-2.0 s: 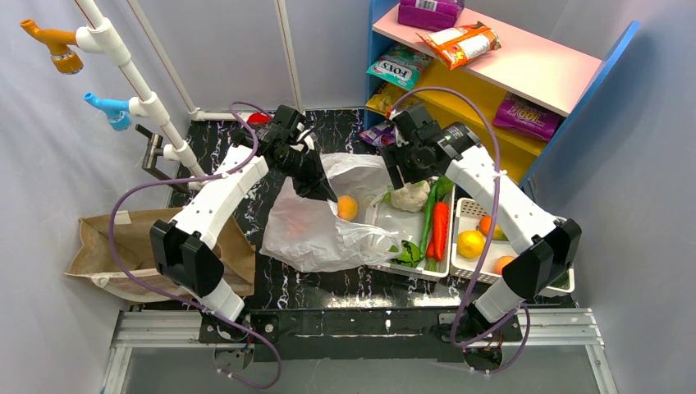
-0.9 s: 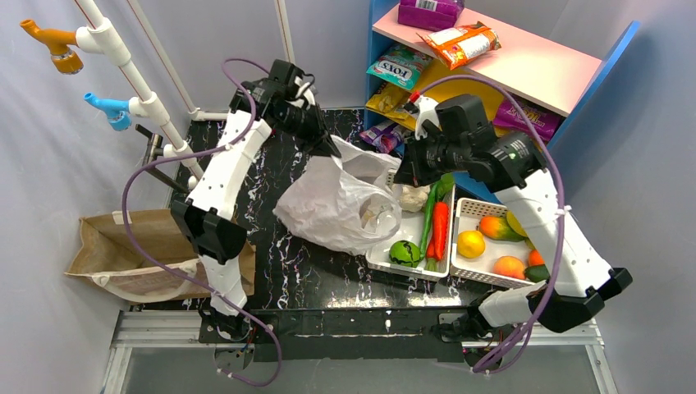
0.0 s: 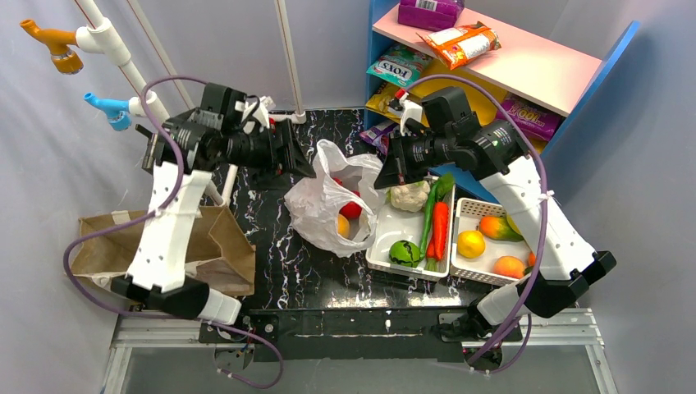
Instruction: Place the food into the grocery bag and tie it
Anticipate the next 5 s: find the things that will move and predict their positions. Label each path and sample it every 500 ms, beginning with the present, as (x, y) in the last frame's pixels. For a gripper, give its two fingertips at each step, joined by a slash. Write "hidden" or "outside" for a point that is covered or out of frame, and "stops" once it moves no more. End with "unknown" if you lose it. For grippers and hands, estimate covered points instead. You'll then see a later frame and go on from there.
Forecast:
white plastic bag: (334, 201) (335, 205) (336, 207) (338, 207) (341, 209) (340, 203) (335, 212) (327, 220) (329, 239) (336, 238) (337, 242)
orange fruit: (338, 225) (343, 228) (347, 230) (349, 231) (350, 233) (349, 224) hidden (323, 227) (343, 257) stops
robot's left gripper: (291, 186)/(315, 177) (343, 229)/(365, 234) (359, 225)/(383, 232) (366, 232)/(386, 238) (376, 235)/(380, 236) (380, 222)/(380, 222) (355, 195)/(355, 195) (338, 210)/(339, 211) (324, 220)/(329, 223) (318, 258)/(325, 263) (334, 282)/(341, 289)
robot's right gripper: (375, 185)/(375, 185) (374, 190)/(374, 190) (375, 193)/(375, 193) (376, 195)/(376, 195) (379, 198)/(379, 198) (378, 192)/(378, 192) (368, 191)/(368, 191) (357, 221)/(357, 221) (360, 238)/(360, 238) (379, 252)/(379, 252) (379, 266)/(379, 266)

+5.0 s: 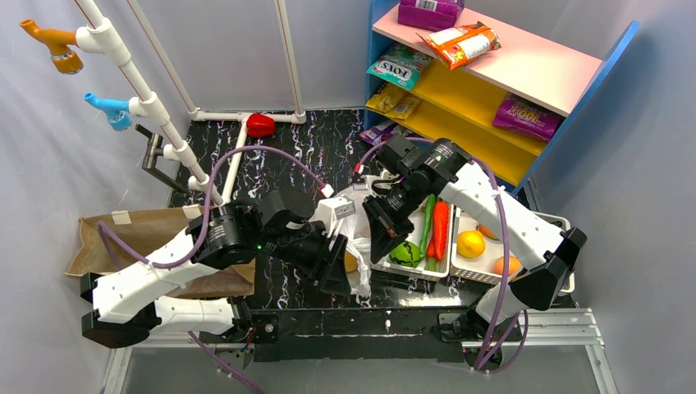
robot's left gripper: (342, 284)/(349, 291) (340, 269)/(354, 281) (337, 255)/(347, 277) (344, 247)/(350, 272) (352, 249)/(356, 273) (356, 255)/(358, 269) (362, 250)/(365, 267) (363, 249)/(364, 253) stops
robot's right gripper: (373, 262)/(373, 262) (375, 273)/(375, 273) (373, 275)/(373, 275) (370, 273)/(370, 273) (369, 272)/(369, 272) (370, 272)/(370, 272) (372, 274)/(372, 274) (369, 274)/(369, 274) (368, 261)/(377, 259) (386, 258)/(389, 257) (371, 256)/(373, 255)

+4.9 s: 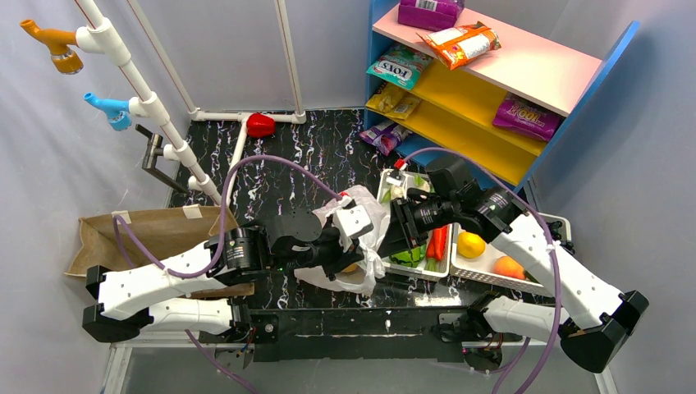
white plastic bag: (341, 243) (341, 243) (341, 243) (343, 241) (341, 237) (337, 234) (334, 232) (330, 230) (327, 236) (324, 244) (329, 226)
orange fruit: (347, 261) (347, 261) (347, 261) (346, 261) (340, 255) (335, 247) hidden hidden hidden hidden hidden
robot's left gripper: (365, 254)/(365, 254) (366, 250)/(366, 250) (372, 251)/(372, 251) (372, 240)/(372, 240) (362, 225)/(362, 225) (354, 212)/(354, 212) (344, 206)/(344, 206) (330, 209)/(330, 209) (322, 229)/(322, 229) (312, 240)/(312, 240) (297, 236)/(297, 236)
robot's right gripper: (376, 255)/(378, 254) (369, 269)/(370, 267) (374, 279)/(374, 274) (369, 266)/(371, 261) (357, 261)/(360, 256) (347, 247)/(351, 243) (338, 232)/(338, 232) (345, 217)/(345, 217) (345, 195)/(345, 195) (351, 186)/(351, 186) (346, 177)/(346, 177)

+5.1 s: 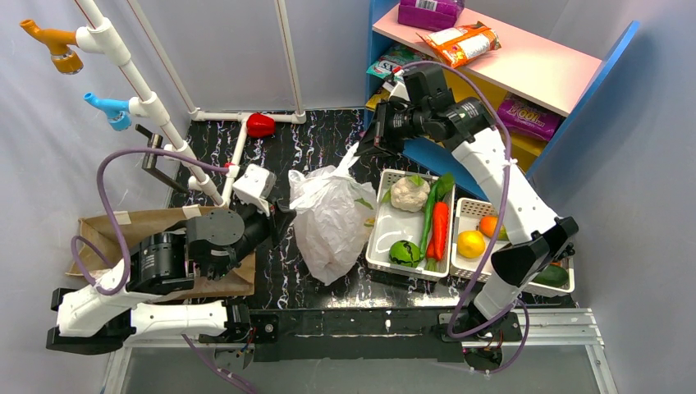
white plastic bag: (331, 220) (339, 222) (339, 222) (338, 223) (338, 223) (338, 223) (338, 223) (338, 223) (338, 228) stops
robot's left gripper: (295, 210)/(295, 210) (299, 224)/(312, 229) (292, 201)/(319, 211) (326, 197)/(346, 203) (319, 194)/(335, 199) (318, 204)/(331, 208) (317, 201)/(324, 203) (321, 200)/(321, 200) (300, 221)/(300, 221) (288, 238)/(292, 239) (312, 204)/(335, 211)
robot's right gripper: (354, 152)/(354, 152) (365, 173)/(365, 173) (365, 174)/(365, 174) (365, 176)/(365, 176) (366, 177)/(366, 177) (366, 177)/(366, 177) (365, 178)/(365, 178) (365, 178)/(365, 178) (370, 171)/(370, 171) (366, 185)/(366, 185) (364, 181)/(364, 181)

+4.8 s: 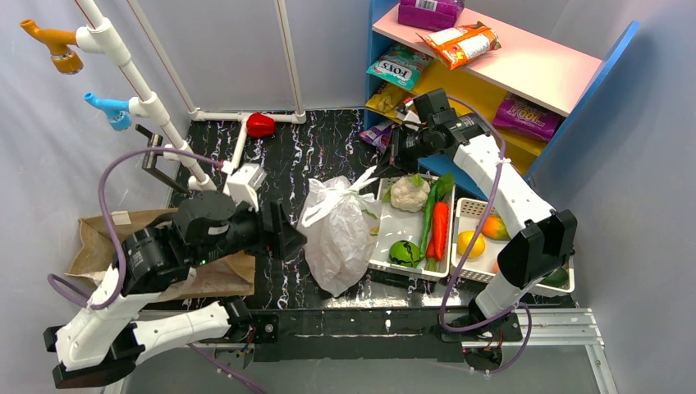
white plastic bag: (338, 232) (338, 233) (338, 234) (338, 234) (338, 231) (335, 228) (328, 218) (321, 199) (313, 181) (311, 186) (311, 194)
robot's left gripper: (283, 230)/(305, 237) (312, 202)/(331, 206) (312, 222)/(326, 225) (307, 220)/(322, 223) (316, 221)/(318, 221) (313, 225)/(313, 225) (287, 241)/(287, 241) (296, 169)/(296, 169) (278, 113)/(278, 113) (246, 140)/(266, 138) (206, 169)/(246, 160)
robot's right gripper: (371, 177)/(371, 177) (365, 180)/(365, 180) (366, 180)/(366, 180) (367, 181)/(367, 181) (367, 181)/(367, 181) (369, 167)/(369, 167) (367, 168)/(367, 168) (364, 107)/(364, 107) (354, 83)/(354, 83) (344, 126)/(348, 130) (336, 122)/(353, 135)

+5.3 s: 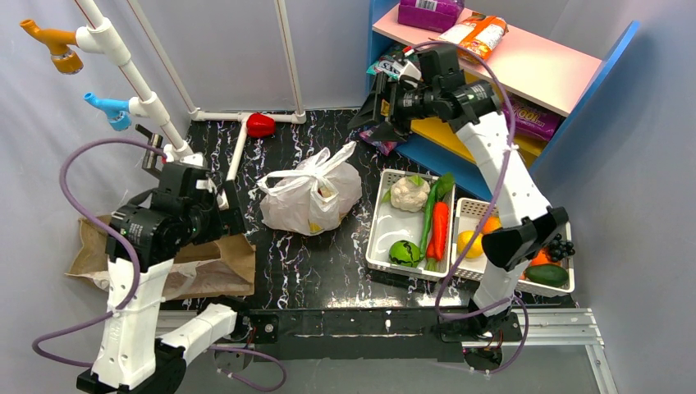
white plastic bag: (311, 194) (311, 194) (312, 194) (319, 191) (322, 182) stops
brown tote bag: (163, 254) (167, 254) (197, 246) (243, 241) (272, 236) (280, 234) stops
robot's left gripper: (201, 232)/(241, 223) (214, 246)/(233, 243) (261, 236)/(261, 236) (309, 230)/(309, 230) (345, 213)/(371, 208) (301, 169)/(334, 168) (193, 193)/(236, 186) (191, 183)/(234, 175) (193, 185)/(235, 177) (194, 188)/(236, 179) (201, 192)/(241, 184)
robot's right gripper: (349, 125)/(369, 138) (366, 140)/(387, 151) (394, 136)/(418, 146) (420, 125)/(448, 137) (461, 103)/(493, 119) (482, 54)/(513, 74) (490, 45)/(513, 71) (493, 29)/(508, 58) (489, 23)/(495, 45) (486, 34)/(486, 34) (489, 34)/(489, 34)

